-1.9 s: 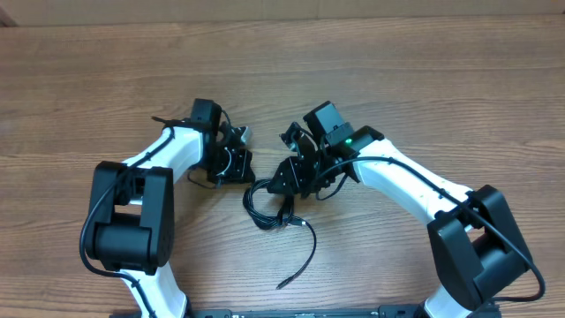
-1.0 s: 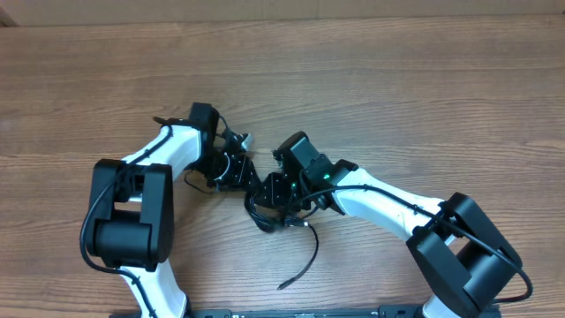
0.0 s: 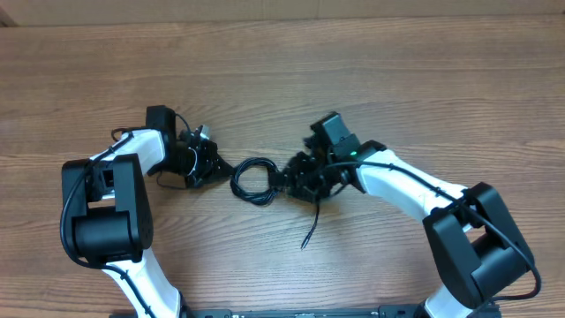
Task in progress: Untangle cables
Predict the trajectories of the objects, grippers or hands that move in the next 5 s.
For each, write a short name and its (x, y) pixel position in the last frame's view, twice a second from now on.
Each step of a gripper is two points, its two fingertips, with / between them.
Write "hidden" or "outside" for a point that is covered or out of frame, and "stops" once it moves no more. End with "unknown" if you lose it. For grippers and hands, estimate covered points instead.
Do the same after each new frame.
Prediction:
black cable bundle: (264, 185) (264, 185) (265, 186) (266, 187) (267, 188) (267, 186) (268, 185) (268, 185) (275, 184) (277, 158) (267, 160)
robot's left gripper: (234, 173)/(235, 172) (225, 150)/(234, 146) (248, 157)/(259, 162) (246, 159)/(246, 159) (205, 164)/(207, 163) (233, 158)/(242, 161) (236, 159)/(249, 166) (245, 159)/(256, 169) (257, 169)/(260, 172) (249, 159)/(251, 159) (228, 176)/(242, 173)
robot's right gripper: (276, 186)/(289, 194) (284, 201)/(294, 206) (287, 202)/(300, 207) (303, 196)/(317, 201) (307, 196)/(328, 201) (325, 192)/(351, 201) (327, 191)/(354, 199) (327, 191)/(354, 199) (327, 189)/(354, 198) (316, 179)/(340, 188) (299, 178)/(315, 183)

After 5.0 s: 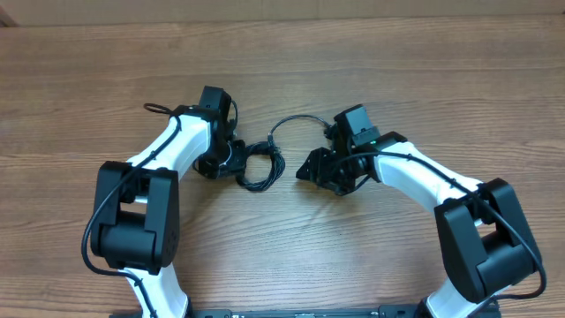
black cable bundle: (267, 160) (260, 157) (261, 170) (259, 176) (263, 167) (268, 160) stops
robot's left gripper: (228, 176)/(242, 173) (228, 156)/(239, 156) (237, 180)/(238, 179) (226, 161)/(244, 159) (229, 169)/(243, 172) (243, 168)/(247, 167) (242, 166)/(253, 163) (237, 167)/(246, 166) stops
robot's right gripper: (299, 178)/(315, 183) (284, 172)/(295, 174) (279, 176)/(288, 178) (280, 179)/(293, 181) (280, 180)/(295, 183) (302, 178)/(315, 181) (298, 163)/(311, 165) (280, 162)/(295, 161) (280, 163)/(292, 164) (269, 171)/(280, 171) (272, 167)/(282, 167)

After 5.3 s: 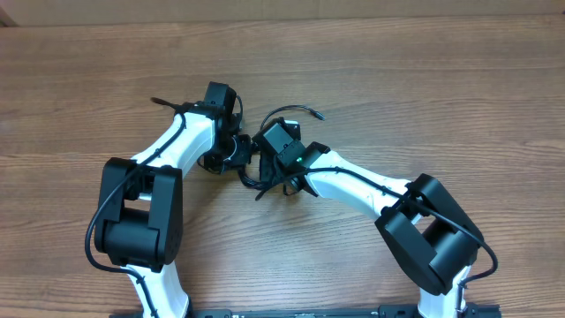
robot's right gripper: (270, 167)/(278, 168) (274, 170)/(274, 170) (271, 180)/(271, 180) (283, 194)/(283, 194) (276, 175)/(292, 179) (269, 158)/(283, 158) (268, 161)/(278, 161) (265, 173)/(270, 173) (267, 172)/(267, 172) (274, 190)/(274, 190) (290, 217)/(299, 218)

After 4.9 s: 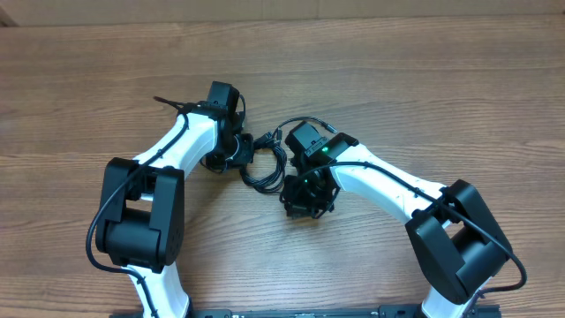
black cable bundle: (267, 162) (267, 162) (267, 162) (267, 162) (267, 162) (265, 158) (262, 151) (264, 153) (268, 154) (269, 152) (273, 148)
robot's left gripper: (242, 164)/(243, 164) (241, 164)/(243, 163) (241, 164)/(244, 163) (242, 164)/(243, 164) (241, 164)/(242, 164) (246, 162)/(246, 162) (245, 153)/(245, 152) (248, 153)/(248, 153) (246, 153)/(246, 153) (252, 151)/(252, 151) (257, 143)/(257, 143)
robot's right gripper: (292, 216)/(292, 216) (279, 173)/(294, 174) (281, 159)/(296, 160) (280, 170)/(288, 171) (273, 177)/(273, 177) (256, 173)/(256, 173) (239, 150)/(239, 150) (238, 131)/(238, 131) (281, 163)/(281, 163) (322, 181)/(342, 186) (336, 163)/(349, 170)

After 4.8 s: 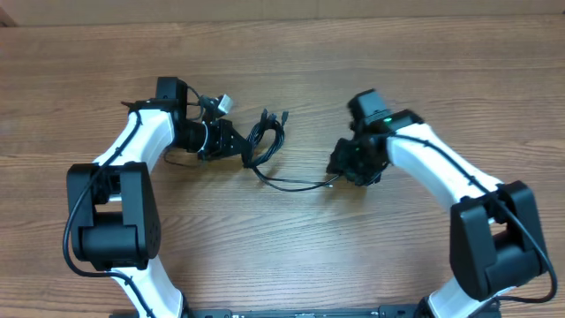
black cable bundle: (269, 148) (280, 148) (283, 166) (286, 180) (285, 179) (285, 179) (285, 179) stops
robot's left gripper: (251, 147)/(252, 147) (262, 139)/(262, 139) (269, 147)/(269, 147) (276, 157)/(276, 157) (274, 154)/(274, 154) stops
robot's right gripper: (330, 172)/(346, 178) (374, 130)/(388, 145) (382, 147)/(382, 147) (331, 132)/(332, 133) (322, 122)/(322, 122) (322, 129)/(322, 129) (316, 133)/(316, 133) (312, 141)/(312, 141) (299, 154)/(299, 154) (294, 159)/(294, 159) (280, 167)/(280, 167)

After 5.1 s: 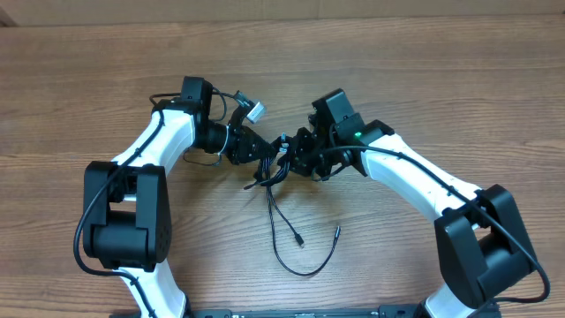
black cable bundle: (280, 178) (282, 173) (282, 163) stops
robot's left gripper: (274, 152)/(274, 152) (272, 148)/(272, 148) (267, 141)/(267, 141) (255, 148)/(256, 148) (258, 149)/(258, 148) (258, 149)/(258, 148) (259, 149)/(259, 149) (263, 149)/(263, 149) (265, 149)/(265, 149) (261, 149)/(261, 149) (256, 148)/(256, 148)
robot's right gripper: (281, 165)/(281, 165) (294, 153)/(303, 160) (313, 149)/(328, 161) (307, 158)/(317, 165) (277, 159)/(287, 163) (278, 158)/(289, 162) (280, 150)/(288, 153) (279, 153)/(285, 155) (277, 157)/(277, 157) (268, 164)/(268, 164) (294, 169)/(299, 171)

